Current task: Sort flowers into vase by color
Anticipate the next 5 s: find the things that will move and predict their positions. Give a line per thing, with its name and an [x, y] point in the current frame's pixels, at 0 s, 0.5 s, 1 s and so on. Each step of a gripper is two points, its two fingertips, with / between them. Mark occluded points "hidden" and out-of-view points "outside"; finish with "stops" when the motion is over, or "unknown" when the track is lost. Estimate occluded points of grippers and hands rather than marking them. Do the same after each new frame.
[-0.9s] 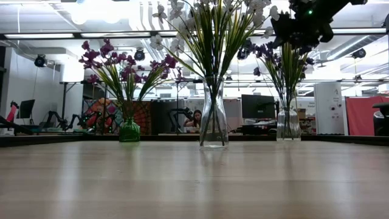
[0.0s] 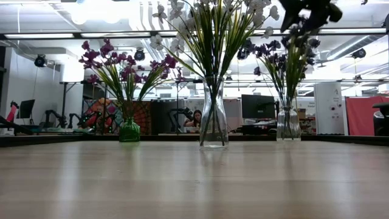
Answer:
robot's left gripper: outside outside outside outside outside outside [80, 8]/outside [80, 35]/[57, 27] [81, 43]/[58, 36] [81, 47]/[59, 41] [81, 48]/[59, 42]
robot's right gripper: [282, 35]/[297, 37] [285, 18]/[300, 23] outside outside outside outside [324, 2]/[306, 21] [329, 35]/[306, 41] [329, 34]/[306, 49] stops

